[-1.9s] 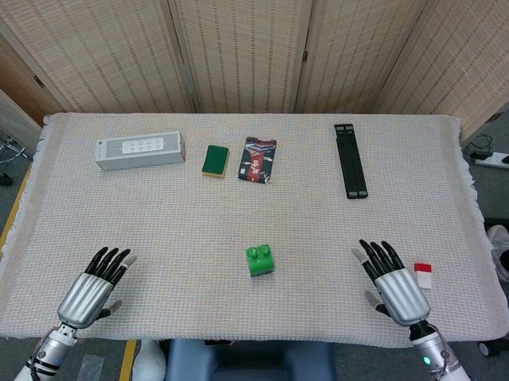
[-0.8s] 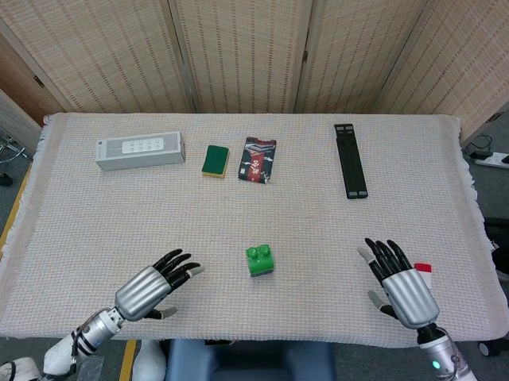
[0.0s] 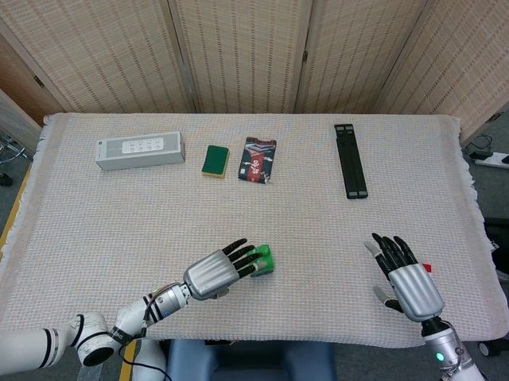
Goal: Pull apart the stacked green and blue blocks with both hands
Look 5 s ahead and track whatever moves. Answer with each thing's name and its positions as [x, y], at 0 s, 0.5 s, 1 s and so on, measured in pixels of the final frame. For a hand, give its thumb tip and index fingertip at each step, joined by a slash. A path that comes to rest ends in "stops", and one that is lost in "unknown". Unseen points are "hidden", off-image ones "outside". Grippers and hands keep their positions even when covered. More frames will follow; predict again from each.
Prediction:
blue block: [261, 264] [261, 264] [261, 264] hidden [261, 264] [261, 264] hidden [261, 260] [261, 254] [263, 253] [265, 253]
left robot hand: [228, 290]/[266, 264] [246, 275]/[278, 255] [255, 271]/[282, 253] [260, 273]/[283, 261] [258, 273]/[277, 258] [256, 271]/[270, 254] [254, 271]/[266, 251] [252, 269]/[266, 248] stops
right robot hand: [375, 287]/[365, 242] [373, 287]/[363, 242] [373, 284]/[363, 240] [372, 286]/[363, 241] [373, 286]/[363, 241] [372, 286]/[362, 242] [370, 288]/[359, 243] [364, 289]/[352, 245] [344, 287]/[332, 241] [320, 277]/[309, 230] [298, 269]/[285, 225]

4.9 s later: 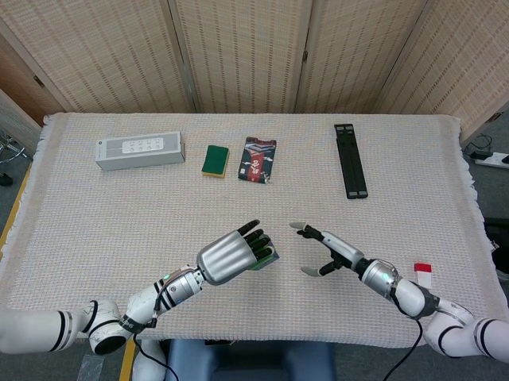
green block: [258, 254] [261, 252] [261, 251] [260, 249] [258, 247] [254, 242] [227, 226] [192, 219] [152, 227] [139, 229] [140, 231]
blue block: [265, 253] [267, 252] [268, 251] [268, 249] [267, 247] [271, 245] [300, 245] [336, 249] [372, 255] [368, 249] [352, 271]
left robot hand: [249, 267]/[268, 247] [252, 265]/[271, 245] [253, 263]/[272, 244] [251, 262]/[272, 243] [250, 260]/[272, 242] [246, 256]/[270, 237] [220, 239]/[241, 219] [185, 231]/[205, 210] [145, 240]/[163, 214] [134, 243]/[151, 212] [135, 248]/[154, 207]
right robot hand: [302, 269]/[290, 225] [281, 270]/[266, 226] [271, 267]/[262, 230] [265, 264]/[261, 232] [265, 261]/[263, 232] [271, 260]/[269, 227] [302, 260]/[295, 229] [340, 264]/[328, 232] [378, 270]/[366, 236] [378, 263]/[367, 226] [376, 257]/[368, 212]

